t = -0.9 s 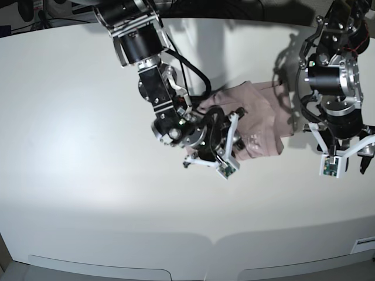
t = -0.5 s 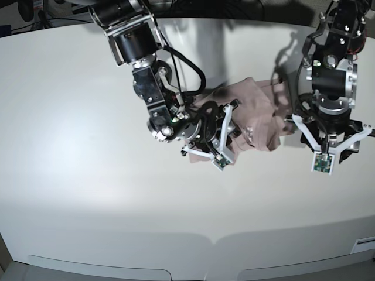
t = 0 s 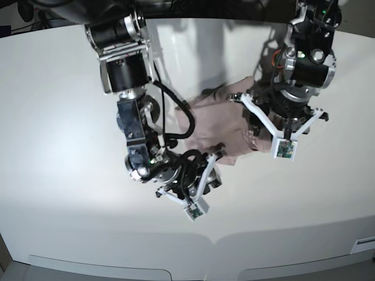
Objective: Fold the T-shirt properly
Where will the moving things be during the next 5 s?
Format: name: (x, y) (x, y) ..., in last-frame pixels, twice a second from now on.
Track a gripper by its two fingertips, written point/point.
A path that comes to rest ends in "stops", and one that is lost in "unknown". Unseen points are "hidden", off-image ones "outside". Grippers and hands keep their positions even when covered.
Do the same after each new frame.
pink T-shirt: (235, 119) (235, 119) (239, 118) (243, 117) (245, 115) (244, 111) stops
robot's left gripper: (274, 137)/(256, 134) (254, 105)/(238, 102) (260, 108)/(245, 104) (274, 127)/(259, 123) (277, 132)/(262, 127) (276, 133)/(261, 128) (280, 133)/(265, 129) (303, 150)/(288, 149) (320, 160)/(305, 157) (352, 121)/(336, 118) (348, 95)/(333, 92)
robot's right gripper: (237, 184)/(229, 191) (234, 175)/(225, 180) (232, 148)/(224, 153) (221, 126)/(214, 129) (229, 89)/(222, 95) (234, 83)/(228, 88) (230, 89)/(223, 96) (214, 148)/(205, 158) (153, 172)/(143, 179) (104, 145)/(94, 148) (66, 113)/(57, 115)

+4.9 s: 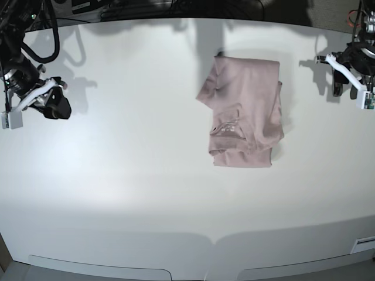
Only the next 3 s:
robot's left gripper: (349, 96)/(334, 93) (344, 66)/(329, 62) (350, 44)/(335, 41) outside outside outside outside
robot's right gripper: (67, 120)/(58, 122) (73, 78)/(65, 81) (75, 35)/(66, 40) outside outside outside outside

